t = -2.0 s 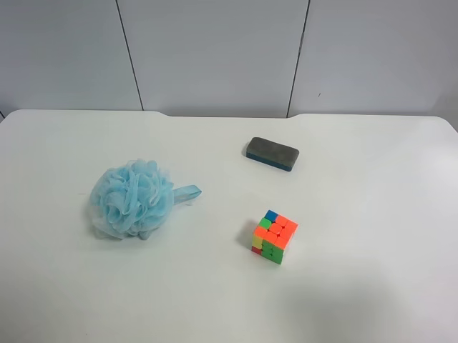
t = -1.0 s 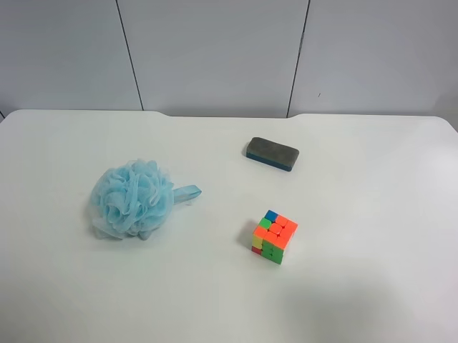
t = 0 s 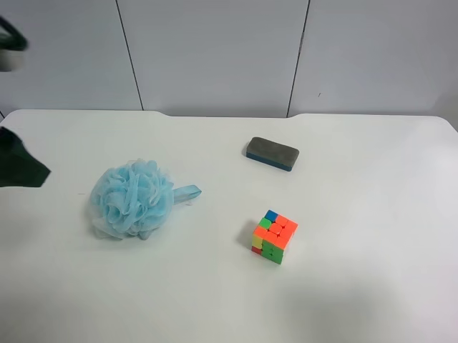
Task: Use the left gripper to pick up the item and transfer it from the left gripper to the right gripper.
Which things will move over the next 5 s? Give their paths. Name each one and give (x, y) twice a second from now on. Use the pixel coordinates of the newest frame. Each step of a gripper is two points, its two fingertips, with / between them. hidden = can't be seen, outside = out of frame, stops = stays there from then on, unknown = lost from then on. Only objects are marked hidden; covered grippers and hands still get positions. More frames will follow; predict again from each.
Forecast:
blue mesh bath sponge: (133, 199) (133, 199) (135, 200) (134, 195) (127, 175) (123, 158) (146, 150) (197, 139) (203, 141) stops
left gripper: (47, 179)/(7, 179) (118, 192)/(89, 191) (149, 200)/(131, 197) (146, 194)/(136, 191) (137, 170)/(128, 169) (131, 147)/(122, 149) (143, 136)/(135, 139) (185, 121)/(178, 125) (192, 121)/(185, 126) (194, 123)/(187, 127) (199, 121)/(191, 125)
right gripper: outside outside outside outside outside outside outside outside outside (305, 147)/(350, 99) (223, 165)/(266, 118)

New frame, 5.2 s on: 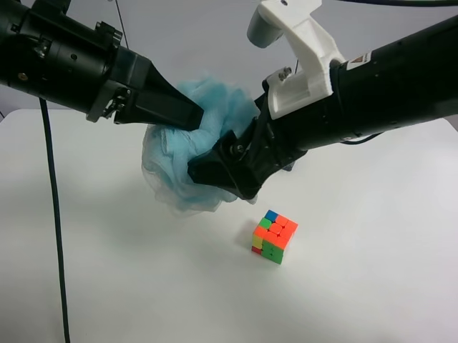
blue mesh bath sponge: (203, 144) (201, 139) (196, 141) (195, 150) (197, 155) (199, 157) (200, 159) (200, 159) (208, 160) (242, 167) (311, 176)
left gripper: (201, 120)/(192, 124) (204, 113)/(191, 118) (210, 108)/(174, 116) (200, 79)/(152, 92) (66, 52)/(47, 72) outside outside outside outside outside outside
right gripper: (190, 172)/(233, 125) (192, 153)/(214, 130) (201, 144)/(209, 135) (203, 141)/(209, 133) (203, 141)/(209, 133) (203, 141)/(209, 133) (203, 141)/(209, 133) (203, 141)/(209, 133) (210, 144)/(216, 135) (242, 154)/(245, 143) (312, 155)/(315, 145)

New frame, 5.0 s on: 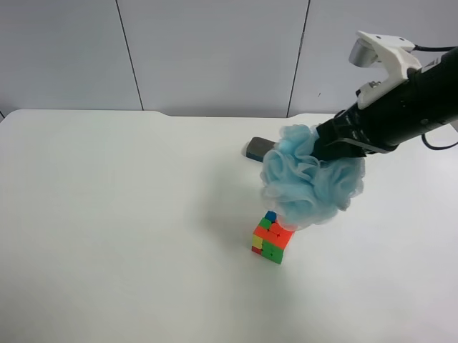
blue mesh bath sponge: (311, 176) (363, 185) (368, 197) (362, 200) stops
right gripper: (312, 155)/(315, 145) (360, 165)/(360, 156) (360, 179)/(359, 171) (362, 180)/(367, 166) (375, 171)/(390, 146) (432, 184)/(457, 161) outside outside outside outside outside

